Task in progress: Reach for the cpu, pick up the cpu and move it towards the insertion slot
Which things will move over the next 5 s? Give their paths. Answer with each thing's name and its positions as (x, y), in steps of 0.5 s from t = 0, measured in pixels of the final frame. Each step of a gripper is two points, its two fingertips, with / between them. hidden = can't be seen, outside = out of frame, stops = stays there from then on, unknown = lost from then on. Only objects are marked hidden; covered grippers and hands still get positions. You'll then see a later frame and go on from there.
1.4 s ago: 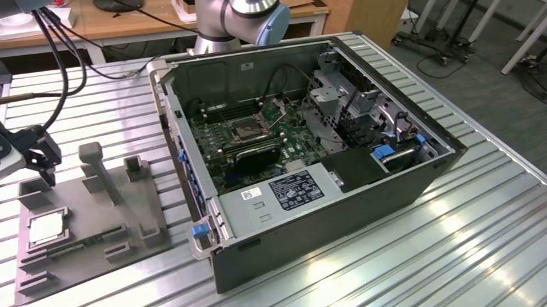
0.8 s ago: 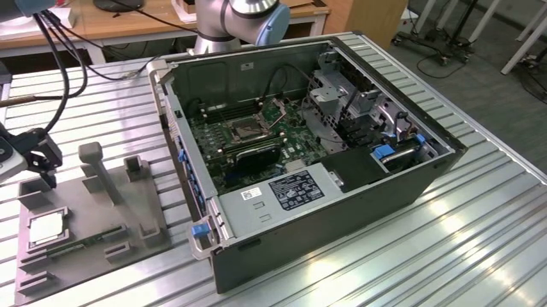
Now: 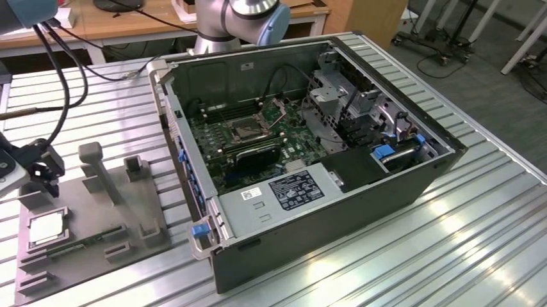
black two-finger gripper: (58, 199)/(0, 216) (59, 199)/(0, 216) (59, 200)/(0, 217) (60, 200)/(0, 218) (60, 201)/(0, 219) (62, 202)/(0, 220) (63, 204)/(0, 222) (64, 206)/(0, 224) (66, 208)/(0, 227) (67, 211)/(1, 231) (69, 214)/(3, 234)

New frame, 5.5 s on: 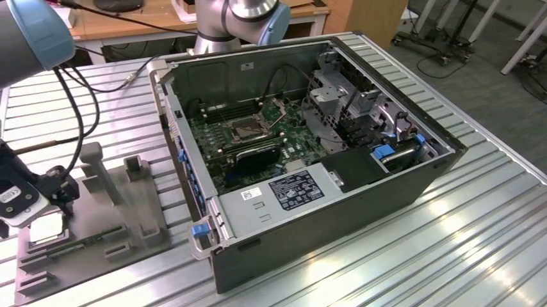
black two-finger gripper: (70, 216)/(5, 236) (73, 218)/(8, 238) (74, 220)/(10, 239) (74, 221)/(11, 240) (73, 222)/(14, 240) (72, 223)/(17, 240) (70, 224)/(19, 240) (69, 226)/(22, 240) (66, 226)/(25, 239) stops

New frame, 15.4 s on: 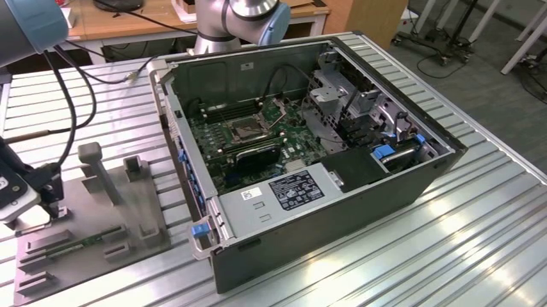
silver CPU chip: (33, 216) (32, 215) (31, 214) (31, 214) (30, 212) (28, 211) (27, 210) (26, 209) (24, 208) stops
black two-finger gripper: (54, 215)/(14, 227) (53, 214)/(13, 226) (53, 214)/(12, 226) (52, 213)/(11, 225) (50, 211)/(9, 223) (49, 210)/(8, 222) (48, 209)/(6, 221) (47, 208)/(5, 220) (46, 207)/(4, 219) stops

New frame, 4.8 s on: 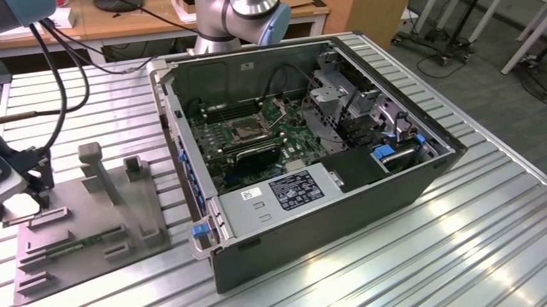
silver CPU chip: (22, 206) (21, 204) (19, 202) (18, 201) (17, 200) (16, 199) (15, 197) (14, 196) (12, 195) stops
black two-finger gripper: (44, 205)/(2, 217) (43, 203)/(1, 215) (41, 202)/(0, 214) (40, 201)/(0, 212) (39, 200)/(0, 211) (38, 199)/(0, 210) (37, 197)/(0, 208) (36, 196)/(0, 207) (34, 195)/(0, 206) stops

